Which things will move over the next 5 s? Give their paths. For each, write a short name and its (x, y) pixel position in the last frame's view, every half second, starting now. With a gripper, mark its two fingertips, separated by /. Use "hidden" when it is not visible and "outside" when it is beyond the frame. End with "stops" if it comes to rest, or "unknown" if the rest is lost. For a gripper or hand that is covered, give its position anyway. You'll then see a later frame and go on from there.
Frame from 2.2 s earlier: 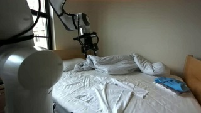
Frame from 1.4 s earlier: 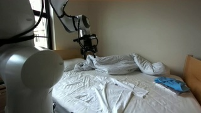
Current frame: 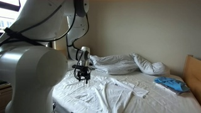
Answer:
gripper: (86, 84)/(80, 82) (85, 93)/(80, 90) (82, 98)/(77, 95) (80, 99)/(76, 97) (80, 100)/(77, 98) (80, 99)/(80, 99) (81, 97)/(80, 97) (80, 94)/(80, 94) (83, 92)/(82, 91) (89, 92)/(88, 92) (94, 95)/(94, 95)

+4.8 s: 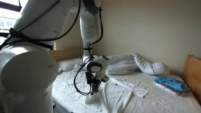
gripper: (92, 94)/(92, 94) (96, 98)/(96, 97) (92, 105)/(92, 104) outside/(95, 112) (91, 109)/(92, 101) (91, 95)/(90, 89) (94, 79)/(89, 76) (92, 66)/(87, 66) (92, 65)/(86, 65) (93, 65)/(88, 65) (92, 66)/(87, 67)

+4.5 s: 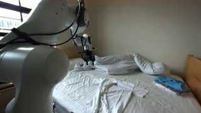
gripper: (93, 65)/(88, 65) (92, 66)/(87, 67) (93, 70)/(88, 71) (95, 72)/(90, 73) (96, 71)/(91, 72) (97, 74)/(92, 75) (95, 78)/(90, 78) (95, 79)/(91, 81) (95, 80)/(90, 81) (97, 84)/(92, 86) (97, 82)/(92, 85)

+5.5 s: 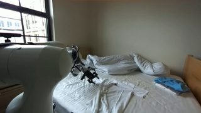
gripper: (99, 79)/(95, 83) (99, 81)/(96, 86) (98, 81)/(93, 86) (95, 79)/(90, 84) (97, 78)/(93, 83) (99, 80)/(96, 84) (98, 82)/(96, 85) (96, 83)/(96, 83) (96, 80)/(96, 80) (97, 76)/(96, 77) (99, 75)/(99, 75)

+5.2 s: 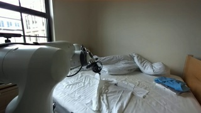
gripper: (101, 74)/(100, 74) (106, 74)/(106, 74) (114, 73)/(114, 73) (121, 76)/(120, 76) (126, 81)/(126, 80) (129, 83)/(129, 83) (125, 83)/(123, 82) (119, 79)/(116, 78) (120, 74)/(116, 74) (128, 72)/(123, 71) (142, 73)/(134, 72)

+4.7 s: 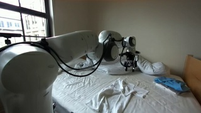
gripper: (133, 72)/(127, 71) (147, 75)/(138, 74) (161, 89)/(148, 86) (155, 94)/(142, 91) (151, 86)/(140, 85) (149, 76)/(139, 77) (145, 61)/(136, 64) (140, 47)/(132, 51) (135, 39)/(128, 44) (132, 33)/(125, 38) (128, 27)/(122, 33)

